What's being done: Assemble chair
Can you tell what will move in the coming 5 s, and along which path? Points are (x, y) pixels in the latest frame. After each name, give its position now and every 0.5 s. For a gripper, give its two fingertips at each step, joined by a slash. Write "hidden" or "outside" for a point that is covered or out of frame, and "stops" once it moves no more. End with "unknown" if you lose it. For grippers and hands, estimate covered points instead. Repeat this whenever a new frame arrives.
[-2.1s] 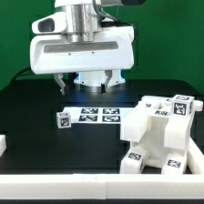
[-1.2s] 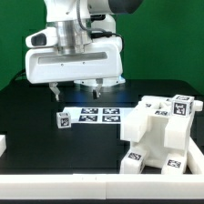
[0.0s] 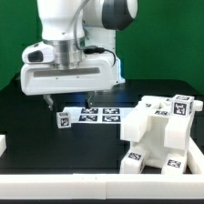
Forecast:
white cube nut with tags: (64, 120) (64, 120) (64, 120) (64, 120) (64, 120) (63, 118) (60, 110) (58, 104) (56, 107) (65, 96) (88, 82)
gripper: (56, 110)/(84, 108) (58, 110)/(86, 108) (52, 110)/(81, 109) (50, 111)/(78, 110) (48, 119)/(75, 117) (55, 119)/(69, 119) (56, 110)/(68, 110) (52, 103)/(64, 103) (52, 105)/(65, 104) (53, 98)/(67, 97) (75, 81)/(89, 80)

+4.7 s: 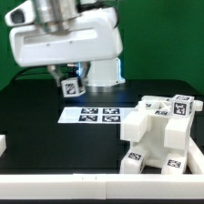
white cube nut with tags: (73, 87) (99, 78) (125, 69) (136, 74) (143, 88) (143, 92) (142, 95) (141, 96) stops
gripper: (65, 87)/(79, 86) (75, 81)/(89, 81) (119, 67)/(134, 68) (126, 70)/(141, 71) (136, 85)/(152, 87) (137, 91)/(152, 93) (135, 91)/(151, 93) (134, 93)/(149, 95) (134, 95)/(150, 97) (135, 95)/(150, 97) (136, 95)/(150, 98)

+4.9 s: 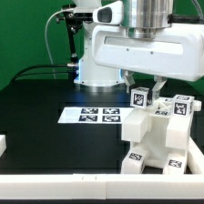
white cube nut with tags: (141, 98) (140, 98) (140, 98) (141, 98) (141, 98) (142, 98) (144, 97) stops
gripper: (136, 95)/(150, 98) (138, 94)/(149, 98) (134, 92)/(155, 101) (122, 88)/(156, 92) (120, 93)/(158, 94) (132, 98)/(167, 99) (140, 98)/(155, 99) (140, 99)/(151, 103) (143, 99)/(149, 103) (140, 98)/(154, 106) (131, 97)/(162, 102)

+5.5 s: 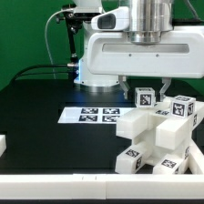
gripper: (129, 99)/(160, 101) (137, 99)/(152, 101) (139, 99)/(150, 102) (143, 101)/(148, 105) (134, 99)/(160, 104) (128, 100)/(163, 102) (134, 102)/(155, 102) (138, 101)/(150, 103) (141, 101)/(146, 104) (133, 100)/(157, 105) (129, 102)/(163, 104)

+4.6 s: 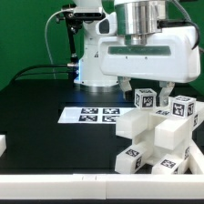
white cube nut with tags: (146, 99) (146, 99) (145, 99) (144, 99) (146, 99) (146, 100) (146, 100) (146, 100) (146, 100) (150, 100) (151, 100)
gripper: (132, 100)/(160, 104) (129, 102)/(165, 103) (135, 103)/(159, 103) (140, 102)/(152, 104) (145, 103)/(148, 106) (141, 102)/(152, 107) (132, 103)/(160, 106) (129, 104)/(163, 105) (141, 103)/(153, 105) (149, 103)/(152, 106) (146, 102)/(156, 107)

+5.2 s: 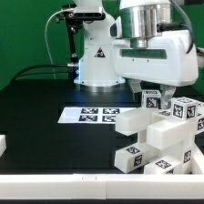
white cube nut with tags: (151, 100) (151, 100) (151, 99) (152, 99) (154, 100) (156, 100) (158, 100) (157, 100) (157, 100) (158, 100) (161, 101)
white partly assembled chair: (162, 136) (162, 136) (162, 136) (163, 137) (164, 137) (164, 137) (165, 138) (165, 138) (164, 138) (163, 139) (164, 141)
gripper: (140, 102)/(163, 107) (136, 102)/(170, 105) (145, 104)/(159, 105) (149, 103)/(158, 106) (156, 103)/(158, 106) (152, 101)/(163, 106) (143, 102)/(171, 105) (142, 103)/(173, 103) (151, 103)/(164, 104) (154, 102)/(161, 105) (160, 104)/(161, 107)

